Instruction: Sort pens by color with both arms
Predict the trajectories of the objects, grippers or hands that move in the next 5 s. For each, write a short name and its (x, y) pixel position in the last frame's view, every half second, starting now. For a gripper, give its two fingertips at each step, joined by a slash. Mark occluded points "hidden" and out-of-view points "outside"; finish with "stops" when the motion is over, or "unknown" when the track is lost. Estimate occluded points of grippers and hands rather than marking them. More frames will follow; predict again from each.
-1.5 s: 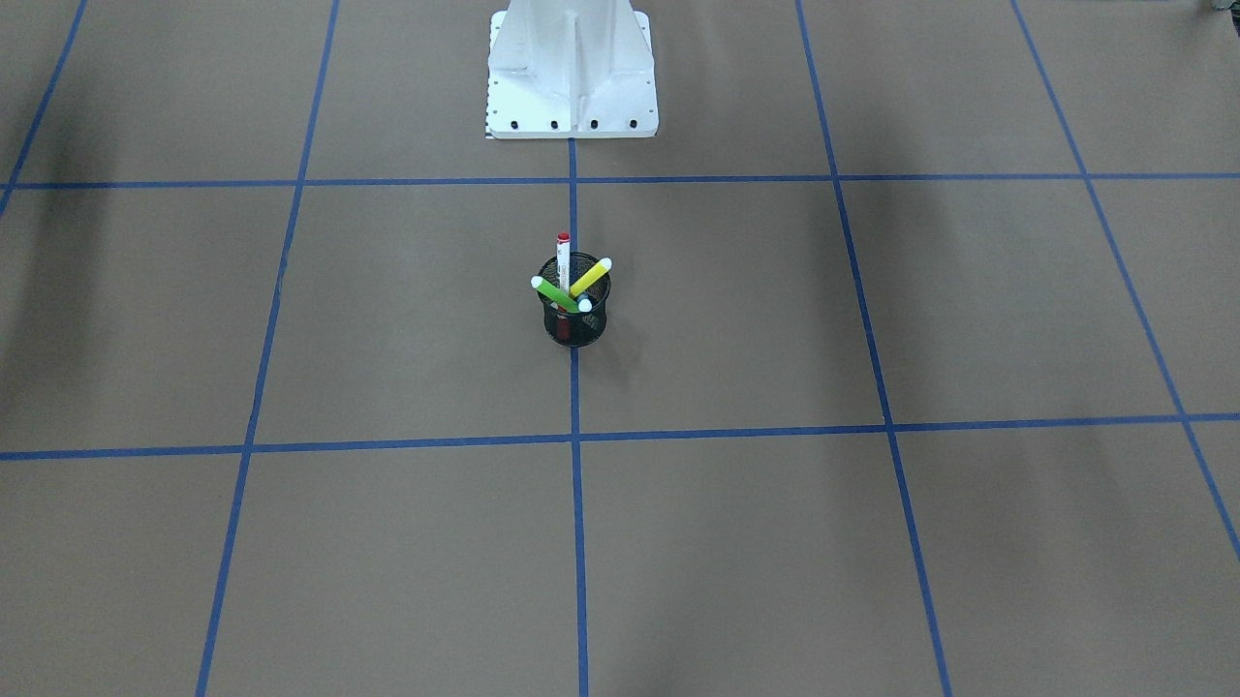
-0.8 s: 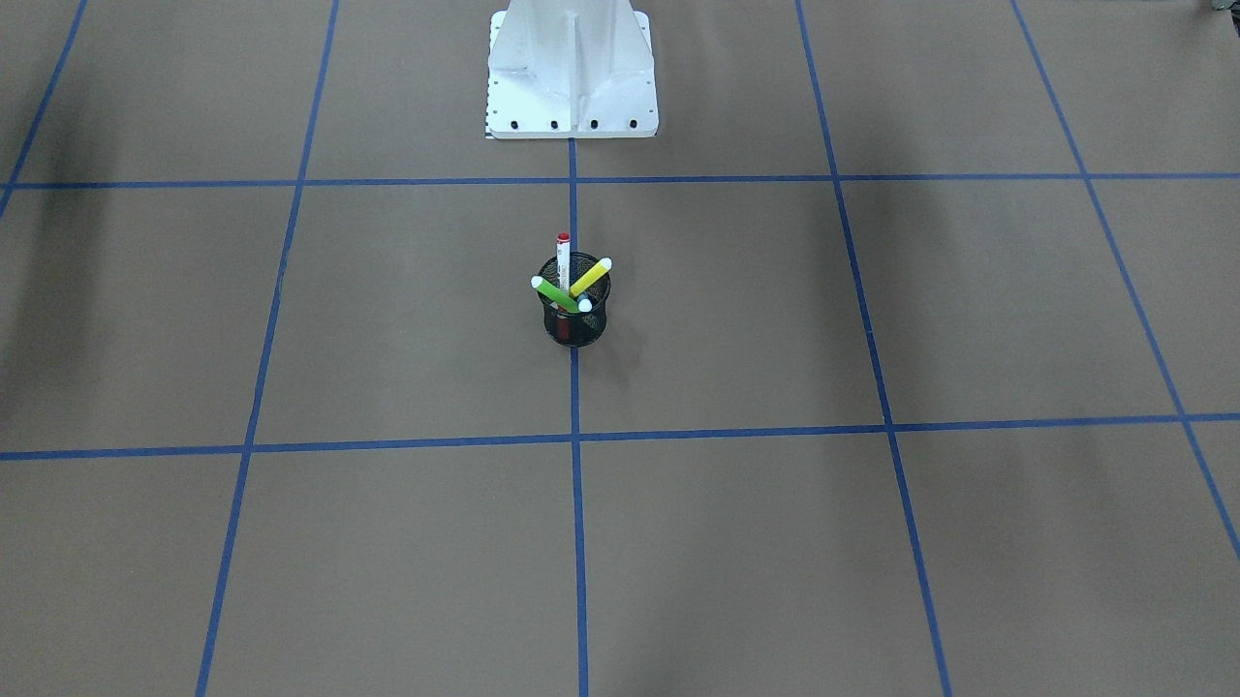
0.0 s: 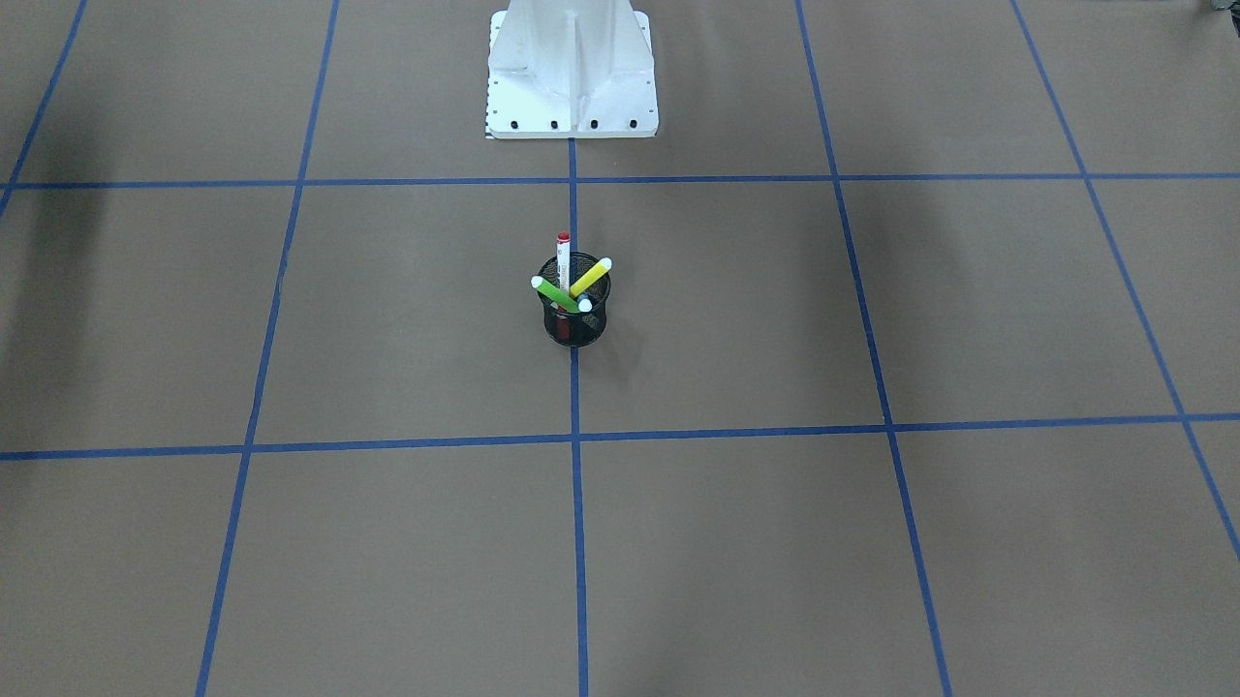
robot's left gripper: outside outside/(1236, 272) (1201, 327)/(1126, 300) (1065, 345)/(991, 324) (1042, 348)/(968, 327) stops
robot's right gripper: outside outside (186, 333)/(102, 358) (372, 320)/(288, 335) (514, 299)/(430, 310) (614, 308)/(539, 320) (616, 297)/(569, 310) (602, 305)/(568, 316) (600, 302)/(572, 310) (593, 303)/(578, 307) (598, 294)/(585, 299)

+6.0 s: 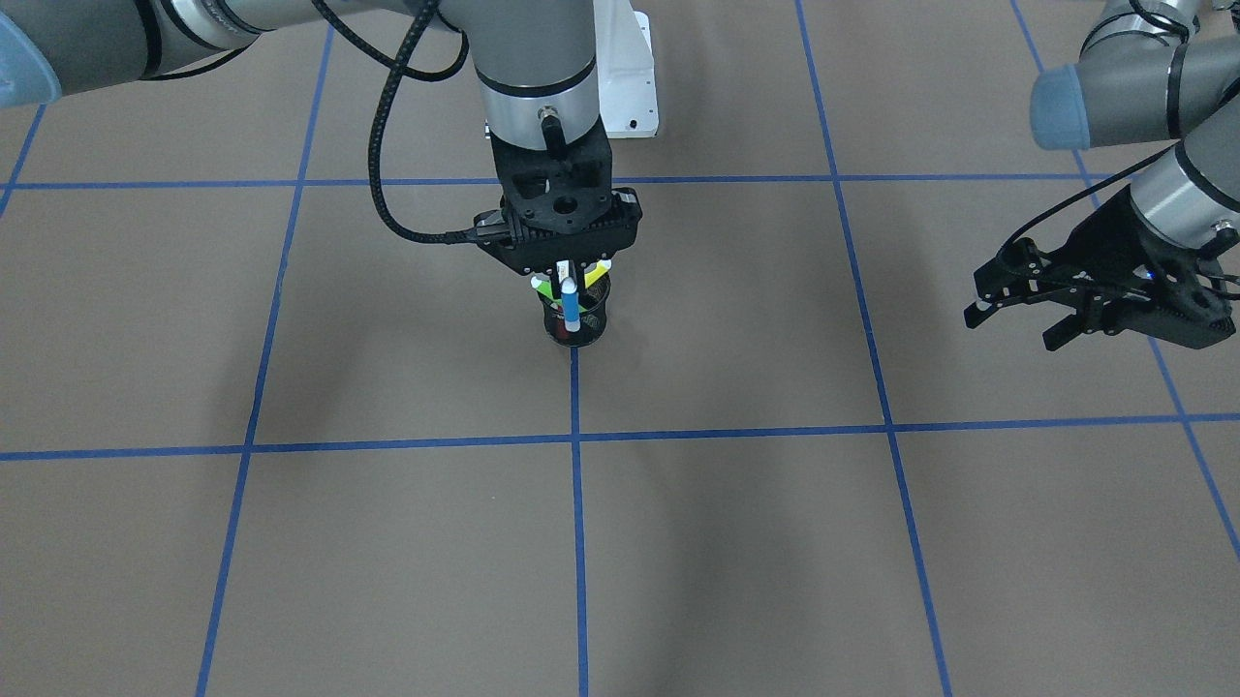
blue pen: (570, 306) (490, 423) (411, 540) (389, 594) (429, 581) (454, 543) (461, 530) stops
robot's left gripper: (1041, 344)/(967, 322) (1039, 344)/(966, 322) (1039, 344)/(966, 323) (1040, 345)/(967, 323) (1039, 344)/(966, 322) (1039, 344)/(966, 322) (1024, 338)/(952, 319) (900, 312)/(830, 304) (729, 246)/(654, 247) (628, 219)/(556, 221) (580, 240)/(531, 243)
robot's right gripper: (575, 291)/(557, 294) (471, 403)/(452, 404) (406, 535)/(386, 535) (376, 579)/(358, 577) (439, 551)/(421, 549) (472, 538)/(413, 531) (484, 527)/(403, 521) (426, 479)/(343, 471) (338, 408)/(251, 411) (302, 382)/(215, 389) (300, 381)/(213, 388)

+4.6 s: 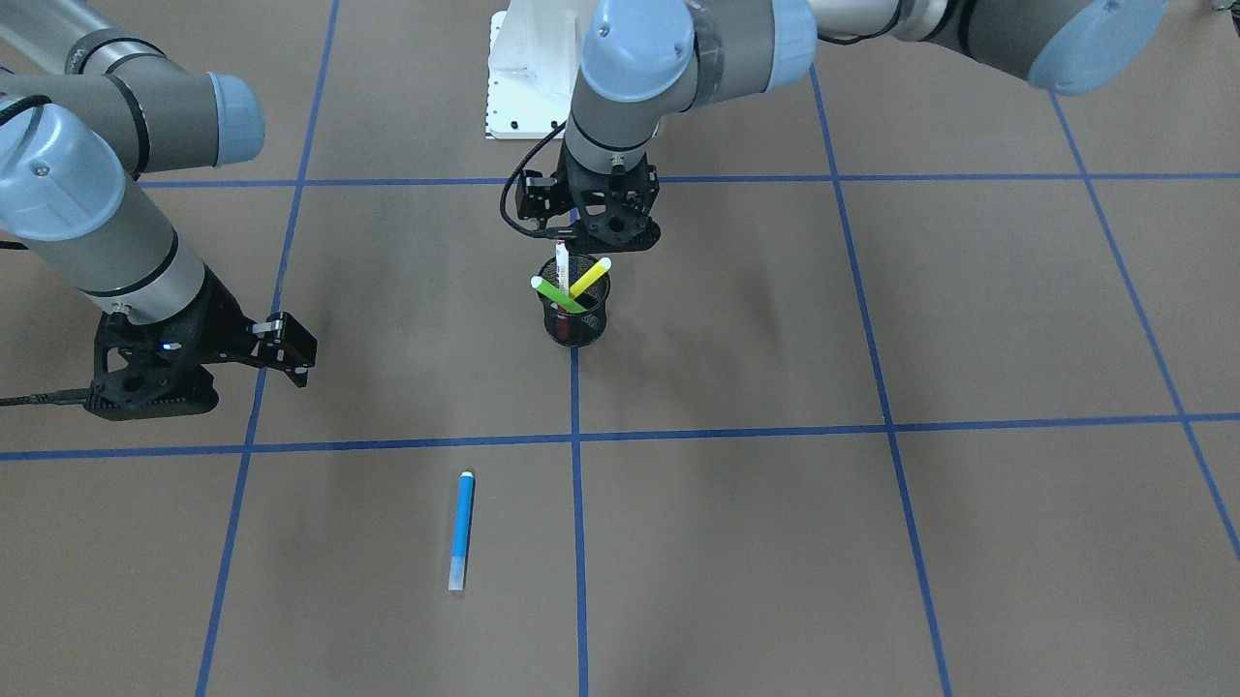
red and white marker: (564, 287) (564, 287) (564, 287) (564, 287) (565, 258) (568, 213) (570, 237) (566, 292) (549, 411) (532, 530) (522, 556)
robot's left gripper: (613, 223)/(542, 226) (579, 242)/(534, 245) (576, 246)/(543, 247) (567, 245)/(554, 246) (568, 214)/(554, 215) (576, 162)/(562, 161) (581, 166)/(566, 165) (592, 286)/(576, 284) (588, 420)/(572, 419) (549, 493)/(533, 492) (521, 497)/(506, 496)

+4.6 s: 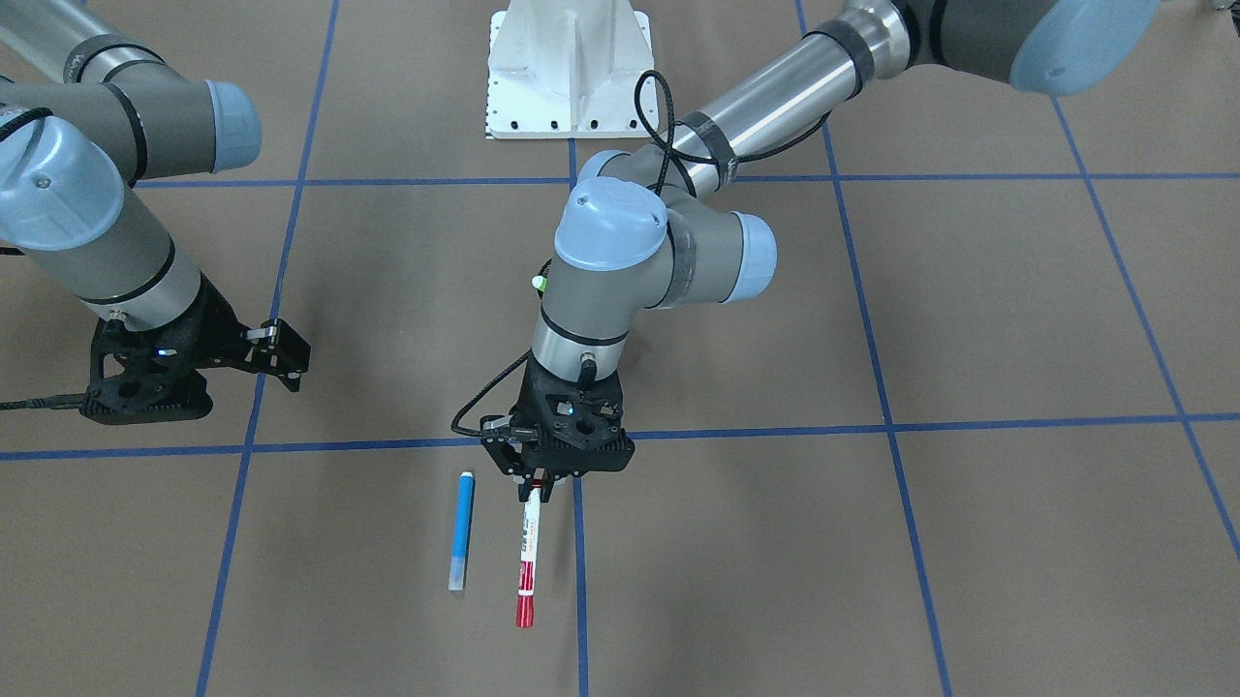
red and white marker: (529, 554) (520, 556) (510, 558) (501, 553) (492, 540) (483, 527) stops
robot's left gripper: (541, 496)/(525, 495) (519, 498)/(504, 497) (517, 509)/(503, 508) (502, 486)/(488, 485) (499, 479)/(486, 478) (510, 480)/(483, 478) (526, 474)/(457, 467) (561, 431)/(486, 425) (671, 361)/(594, 350) (772, 319)/(695, 300) (811, 305)/(735, 282)
robot's right gripper: (294, 386)/(208, 392) (294, 386)/(208, 392) (297, 385)/(211, 391) (298, 386)/(212, 393) (302, 388)/(217, 394) (304, 387)/(219, 394) (308, 386)/(223, 394) (318, 377)/(232, 386) (351, 350)/(266, 358) (444, 313)/(369, 323) (497, 284)/(428, 298)

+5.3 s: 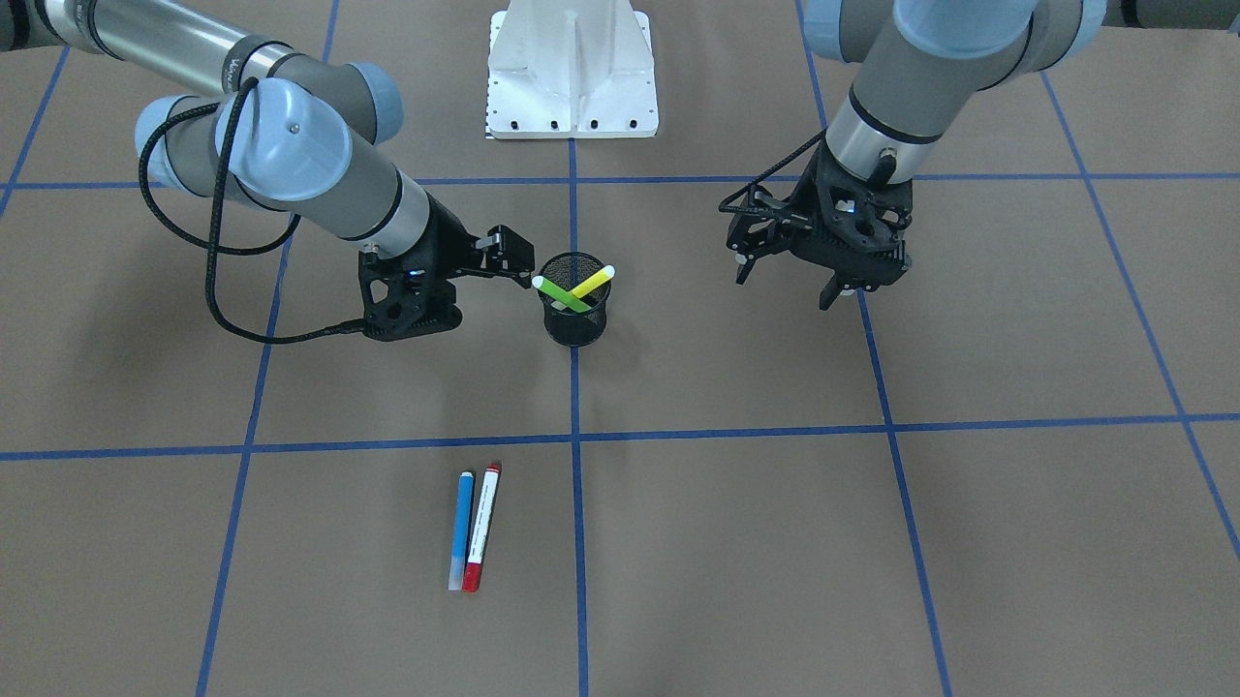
robot's right gripper: (530, 282)/(461, 297) (556, 279)/(492, 299) (555, 278)/(521, 289) (557, 275)/(527, 285) (552, 278)/(531, 285) (544, 281)/(540, 282) (560, 278)/(527, 289) (586, 285)/(525, 309) (596, 303)/(554, 316) stops

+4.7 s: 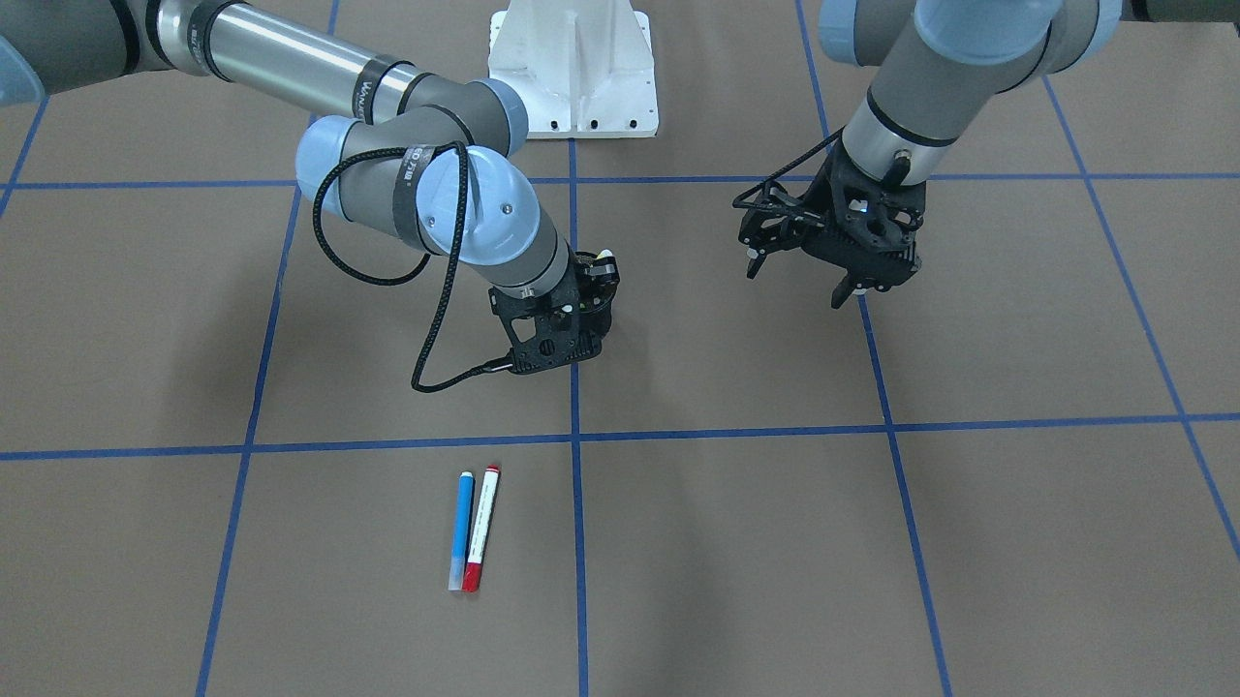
green pen: hidden hidden hidden hidden hidden (577, 281) (567, 357) (552, 465) (539, 549) (529, 534) (519, 520)
robot's right gripper: (589, 304)/(558, 312) (587, 302)/(559, 310) (585, 302)/(565, 307) (583, 302)/(570, 305) (586, 290)/(572, 294) (563, 271)/(546, 276) (508, 358)/(489, 360) (529, 472)/(510, 470) (548, 525)/(531, 520) (542, 525)/(526, 519) (561, 524)/(508, 504)

